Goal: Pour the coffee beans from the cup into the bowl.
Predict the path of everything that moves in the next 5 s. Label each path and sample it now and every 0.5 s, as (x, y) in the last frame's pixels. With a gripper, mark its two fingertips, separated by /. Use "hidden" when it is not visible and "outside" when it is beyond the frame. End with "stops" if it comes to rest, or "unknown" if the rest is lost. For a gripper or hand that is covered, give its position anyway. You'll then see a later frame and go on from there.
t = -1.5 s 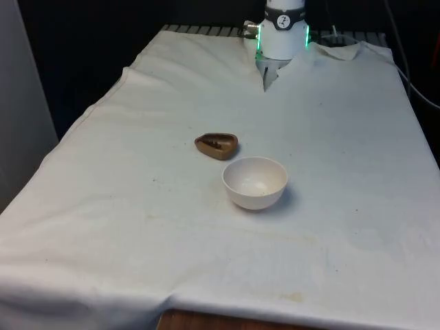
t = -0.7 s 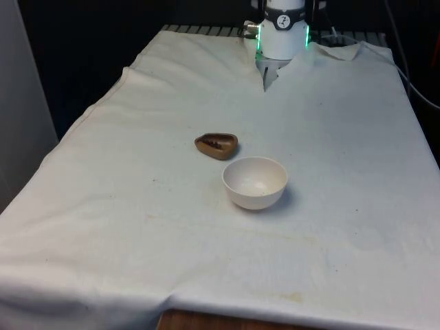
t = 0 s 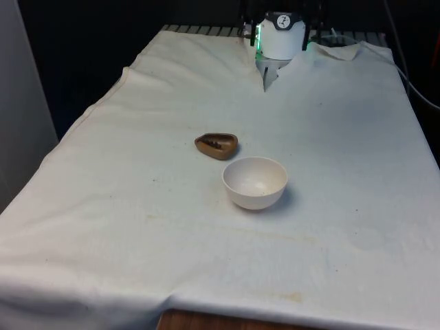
black robot gripper: (252, 45)/(304, 50) (250, 61)/(300, 66) (248, 77)/(297, 82) (246, 93)/(293, 98) (241, 103)/(287, 110) (237, 113)/(282, 121) (232, 123)/(276, 132) (228, 128)/(271, 139) (223, 133)/(266, 146) (220, 137)/(262, 148) (214, 140)/(256, 151)

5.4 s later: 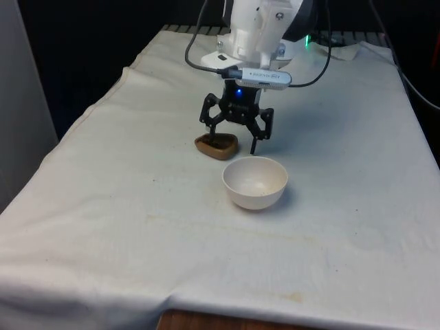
brown wooden cup: (217, 146) (217, 146) (215, 139) (212, 133) (217, 118) (223, 110) (230, 111) (238, 116) (246, 124) (260, 132) (273, 140)
coffee beans: (213, 144) (213, 144) (211, 138) (209, 131) (214, 118) (220, 109) hidden hidden (244, 125) (256, 132) (269, 139)
black robot gripper: (210, 144)/(252, 153) (214, 146)/(247, 155) (220, 141)/(240, 147) (226, 135)/(233, 140) (232, 121)/(239, 126) (239, 112)/(247, 118) (247, 113)/(256, 118) (257, 117)/(266, 123) (265, 124)/(275, 129) (279, 131)/(289, 135) (291, 137)/(302, 140)

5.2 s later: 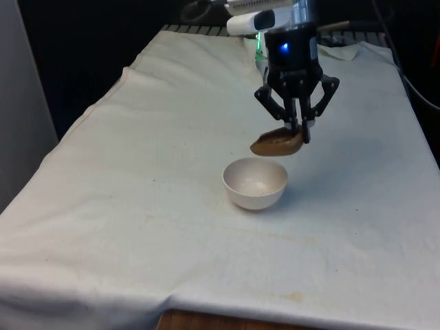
brown wooden cup: (278, 142) (281, 149) (274, 151) (273, 149) (274, 148) (273, 145) (278, 143) (279, 140) (281, 138) (282, 136) (284, 133)
coffee beans: (274, 142) (278, 149) (271, 151) hidden hidden hidden hidden hidden hidden (277, 140) (278, 138)
black robot gripper: (296, 139)/(307, 142) (298, 145)/(309, 148) (290, 144)/(301, 147) (287, 141)/(299, 143) (287, 138)/(300, 139) (285, 134)/(297, 135) (289, 129)/(302, 129) (289, 126)/(301, 124) (289, 122)/(302, 120) (290, 119)/(303, 116) (291, 115)/(303, 111)

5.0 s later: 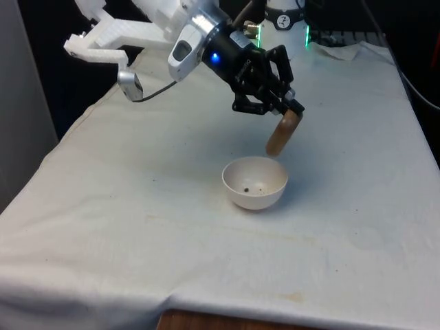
brown wooden cup: (284, 133) (276, 133) (278, 130) (282, 128) (282, 126) (281, 124) (277, 117) (271, 110) (265, 103) (262, 97) (261, 91)
coffee beans: (278, 138) (272, 138) (273, 138) (275, 140) (274, 143) (272, 145) (269, 141) (257, 170) (254, 190) stops
black robot gripper: (291, 115)/(303, 111) (283, 115)/(295, 110) (283, 111)/(296, 106) (285, 109)/(297, 103) (284, 106)/(296, 100) (283, 103)/(294, 97) (276, 96)/(287, 89) (269, 88)/(280, 82) (261, 80)/(272, 74) (256, 74)/(267, 68) (254, 69)/(265, 63)

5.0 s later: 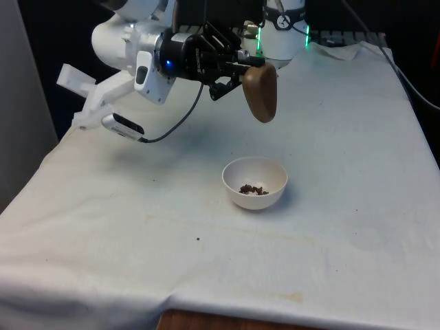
brown wooden cup: (261, 91) (262, 92) (270, 91) (278, 87) (284, 83) (289, 79) (295, 76) (299, 80) (297, 85) (296, 91) (291, 96)
black robot gripper: (254, 69)/(265, 63) (256, 69)/(266, 62) (265, 68)/(275, 61) (276, 64)/(285, 56) (283, 59)/(292, 51) (290, 55)/(299, 47) (297, 54)/(306, 45) (302, 58)/(311, 50) (302, 65)/(311, 57) (301, 72)/(310, 65) (298, 77)/(307, 71)

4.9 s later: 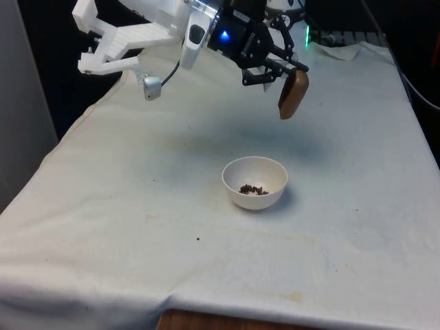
brown wooden cup: (293, 95) (285, 98) (277, 102) (266, 108) (255, 112) (241, 117) (227, 121) (214, 124) (203, 126) (198, 130) (191, 132)
black robot gripper: (299, 76)/(308, 69) (292, 82)/(301, 76) (285, 86)/(294, 81) (275, 93)/(284, 88) (264, 99)/(273, 96) (252, 105)/(261, 102) (239, 110)/(248, 109) (226, 115)/(236, 114) (216, 119)/(225, 119) (211, 124)/(221, 125) (205, 127)/(214, 129)

